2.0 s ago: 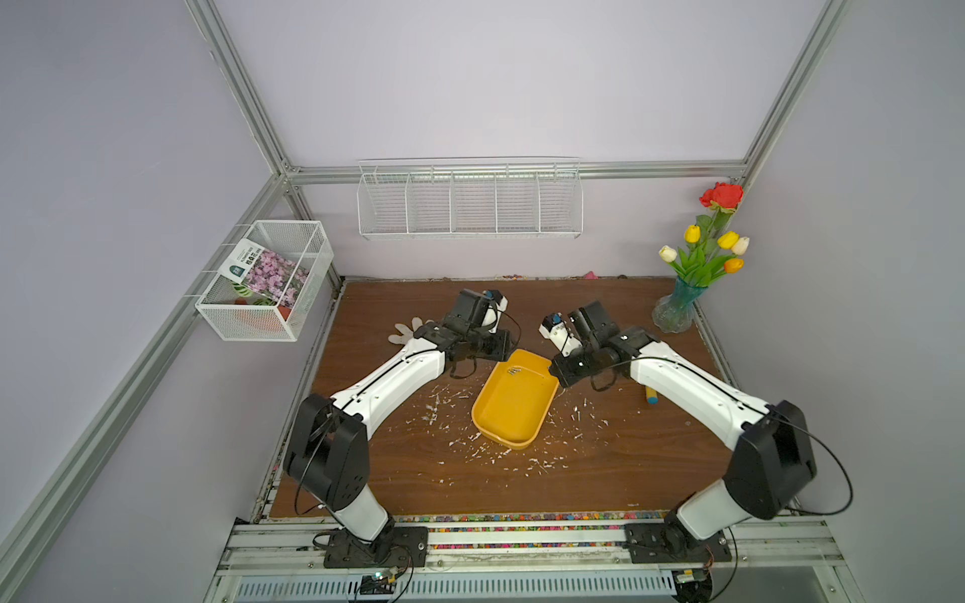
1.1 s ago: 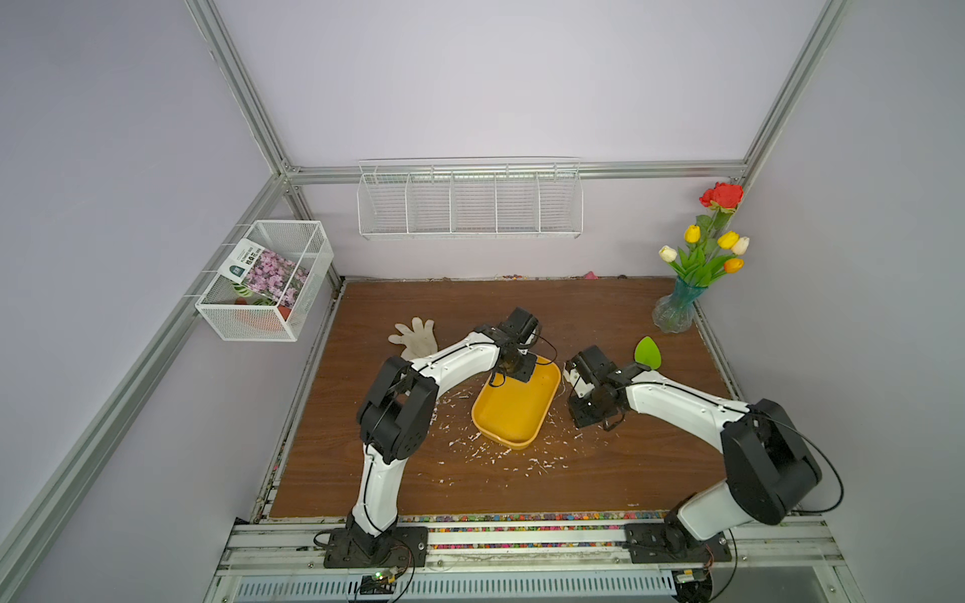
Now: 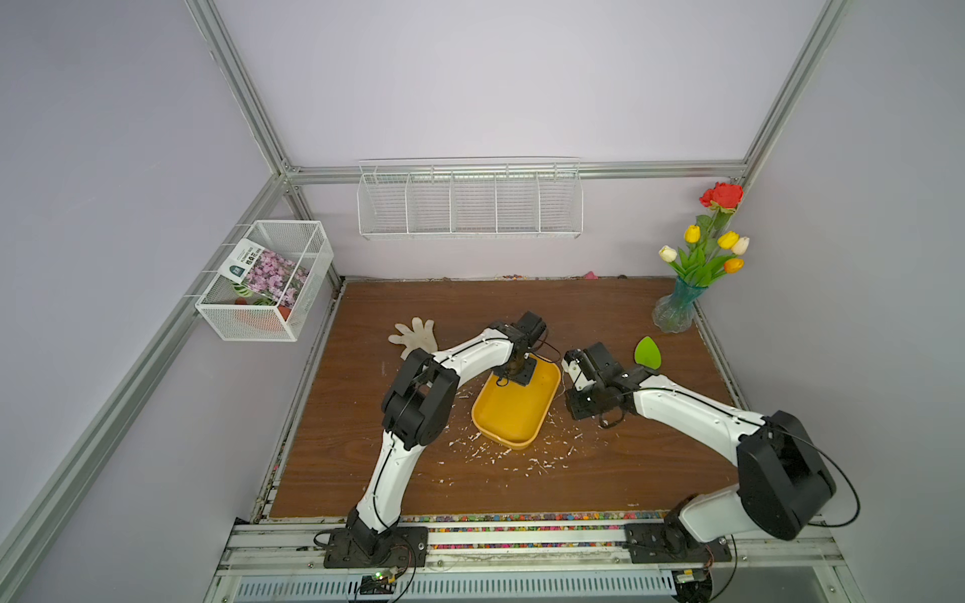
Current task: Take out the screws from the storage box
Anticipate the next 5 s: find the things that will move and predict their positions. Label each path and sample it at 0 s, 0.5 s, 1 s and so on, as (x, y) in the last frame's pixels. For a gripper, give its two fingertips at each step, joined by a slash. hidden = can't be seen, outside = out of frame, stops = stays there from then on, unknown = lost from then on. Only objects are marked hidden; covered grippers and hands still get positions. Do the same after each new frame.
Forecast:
left gripper: (517, 377)/(522, 372) (517, 377)/(522, 372) (519, 375)/(522, 372) (504, 360)/(506, 357) (490, 350)/(491, 347) (481, 358)/(482, 355) (472, 366)/(472, 363) stops
right gripper: (577, 407)/(574, 401) (577, 407)/(574, 401) (574, 409)/(571, 403) (560, 396)/(556, 389) (546, 385)/(542, 378) (533, 380)/(529, 373) (520, 375)/(516, 369) (517, 378)/(513, 372) (516, 381)/(511, 375) (517, 383)/(513, 378) (523, 385)/(519, 380)

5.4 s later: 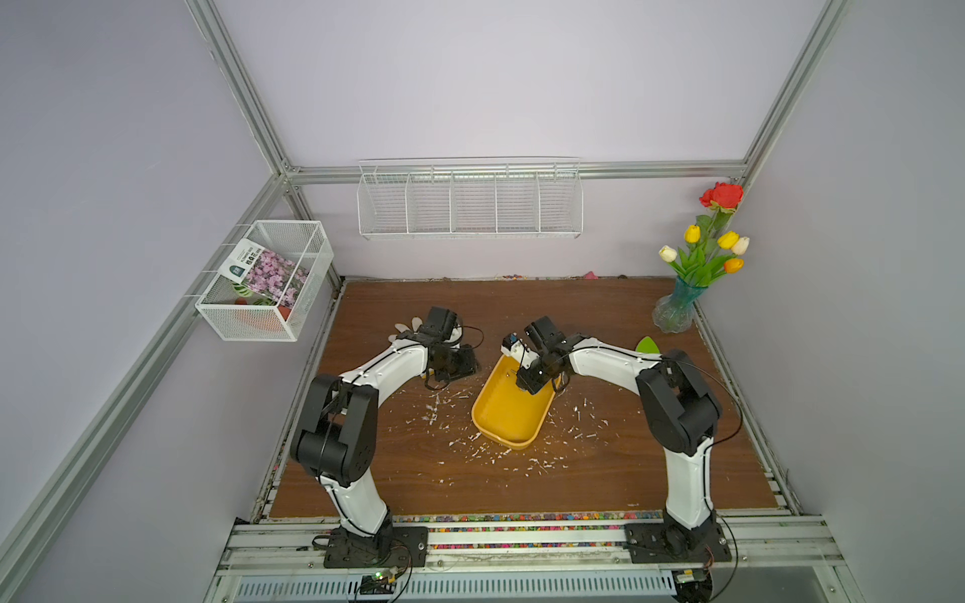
right gripper: (528, 386)/(523, 381) (532, 378)/(528, 374) (526, 389)/(522, 383) (526, 392)/(521, 386) (525, 396)/(520, 390) (526, 399)/(521, 393) (525, 402)/(520, 396) (521, 405)/(517, 399) (518, 405)/(514, 399) (519, 403)/(516, 398) (525, 396)/(521, 390)

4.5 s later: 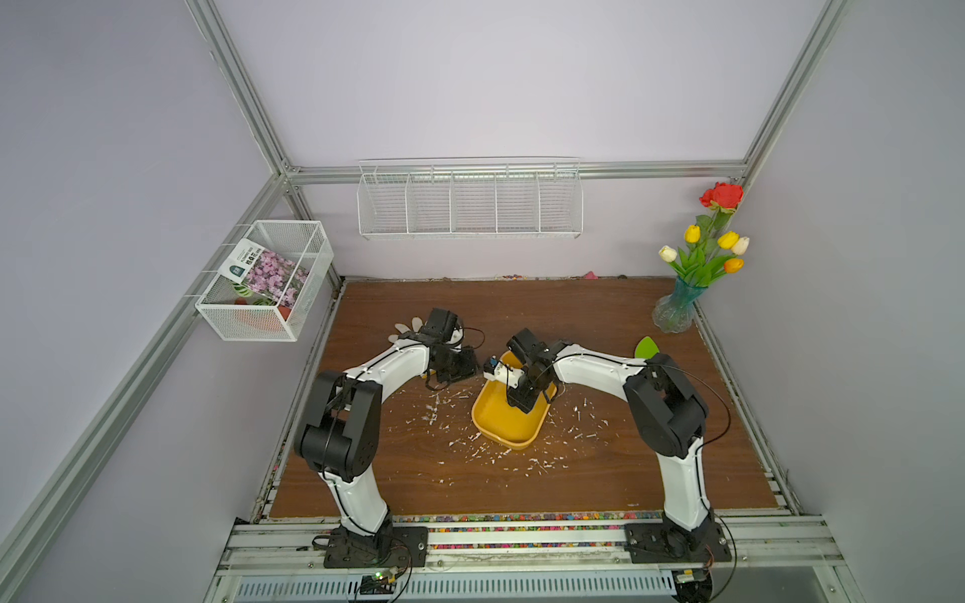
right gripper: (519, 403)/(516, 398) (525, 396)/(521, 390) (519, 399)/(514, 393) (515, 395)/(510, 389) (513, 391)/(509, 385) stops

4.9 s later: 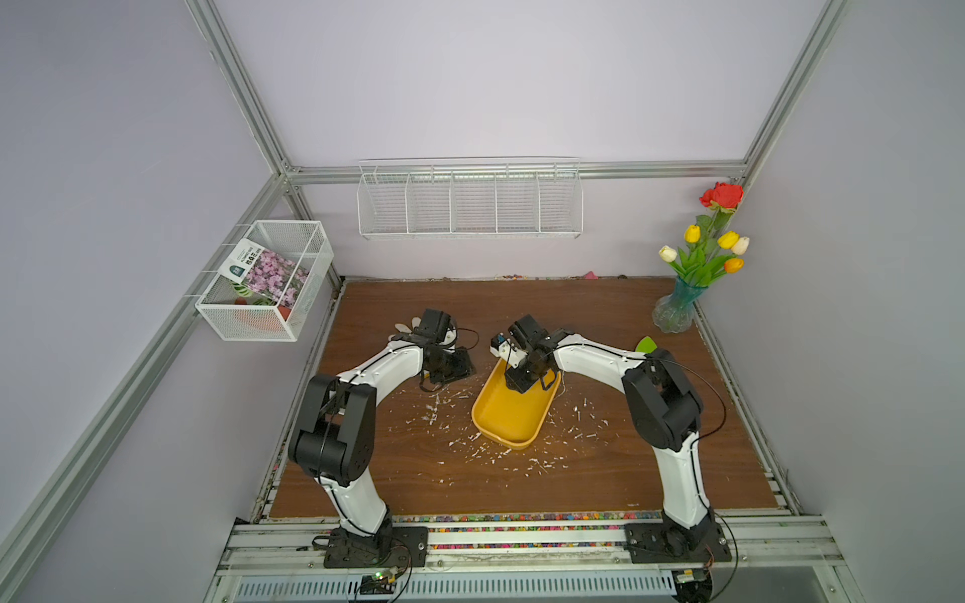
left gripper: (463, 371)/(463, 365) (463, 371)/(463, 365) (472, 364)/(472, 357) (482, 356)/(482, 347) (520, 378)/(523, 371) (516, 384)/(520, 378) (514, 381)/(519, 375) (515, 379)/(520, 373) (517, 378)/(520, 374) (518, 377)/(521, 374) (513, 370)/(516, 367)
right gripper: (517, 384)/(513, 380) (516, 384)/(513, 381) (534, 383)/(531, 380) (556, 381)/(555, 378) (576, 410)/(574, 407) (573, 415)/(571, 412) (571, 411)/(569, 408) (575, 400)/(572, 396) (577, 395)/(574, 390) (577, 393)/(574, 387) (571, 391)/(567, 385)

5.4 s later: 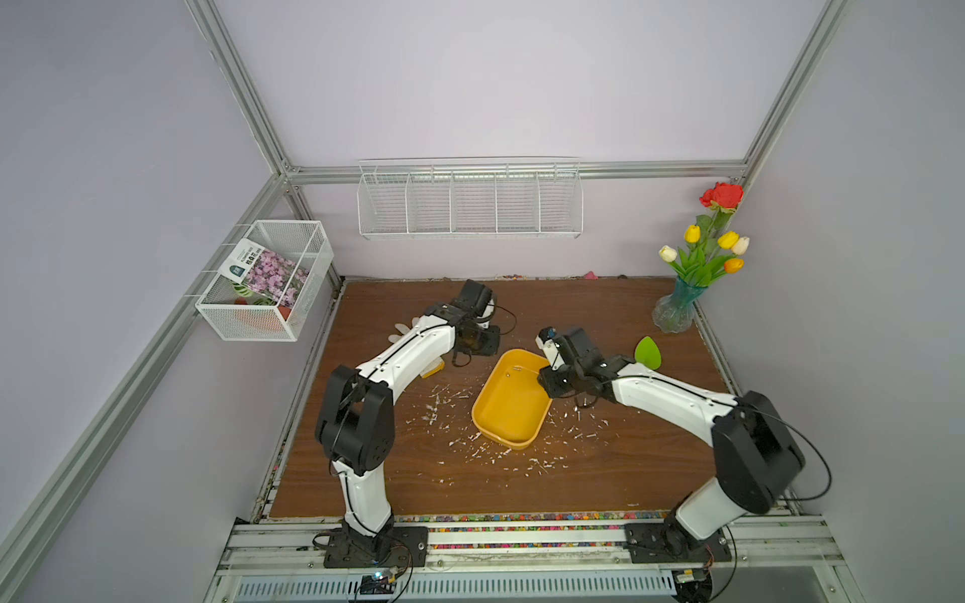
left gripper: (492, 350)/(493, 347) (467, 369)/(467, 366) (469, 369)/(469, 366) (469, 369)/(469, 366) (469, 369)/(469, 366) (469, 370)/(469, 366) (469, 371)/(469, 365) (486, 366)/(488, 359) (511, 365)/(514, 356) (516, 382)/(520, 376) (511, 386)/(516, 380)
right gripper: (549, 389)/(544, 381) (519, 386)/(514, 380) (516, 382)/(512, 376) (514, 380)/(510, 374) (512, 378)/(509, 374) (511, 378)/(508, 375) (513, 378)/(510, 375) (535, 376)/(532, 373) (565, 378)/(563, 375) (574, 396)/(572, 393) (571, 393)/(569, 390)

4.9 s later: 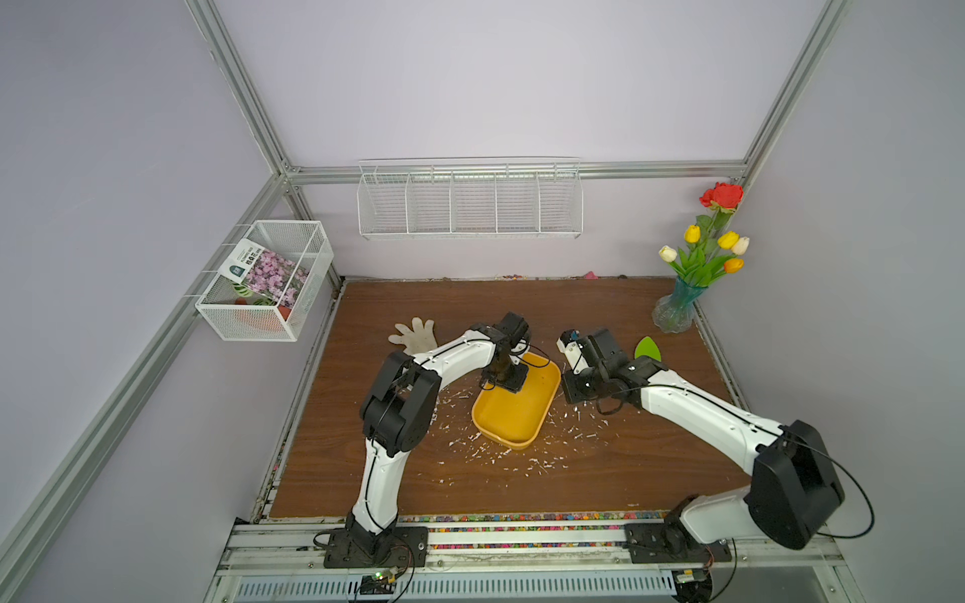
left gripper: (511, 386)/(516, 380) (511, 384)/(516, 379) (511, 382)/(515, 378) (512, 380)/(515, 377) (511, 375)/(514, 372) (507, 370)/(510, 367) (503, 364)/(506, 361) (487, 368)/(489, 365) (470, 371)/(472, 368) (459, 371)/(460, 368) (457, 369)/(458, 366)
right gripper: (571, 393)/(570, 390) (570, 392)/(567, 388) (568, 390)/(565, 386) (568, 390)/(565, 385) (566, 390)/(563, 383) (560, 387)/(556, 380) (553, 385)/(549, 377) (533, 390)/(528, 384) (518, 396)/(513, 390) stops

